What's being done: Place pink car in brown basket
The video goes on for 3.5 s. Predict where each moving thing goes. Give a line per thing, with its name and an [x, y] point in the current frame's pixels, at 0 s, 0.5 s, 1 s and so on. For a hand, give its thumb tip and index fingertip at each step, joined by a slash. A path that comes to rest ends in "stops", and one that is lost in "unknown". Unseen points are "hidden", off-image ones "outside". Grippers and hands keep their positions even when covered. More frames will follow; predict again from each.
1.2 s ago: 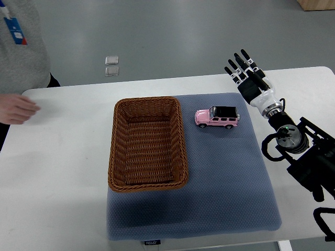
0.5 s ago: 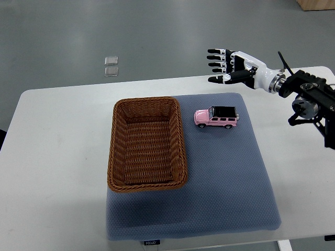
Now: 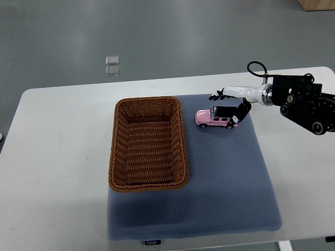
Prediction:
pink toy car: [217, 117] [216, 117] [217, 112] [211, 93] [176, 102] [148, 124] [149, 137] [149, 140]
right robot hand, black and white: [231, 123]/[211, 98] [229, 125]/[213, 102] [229, 120]/[217, 99] [225, 101]/[213, 77] [193, 107]/[176, 85] [165, 129]/[147, 107] [167, 135]/[146, 110] [188, 86]/[182, 71]

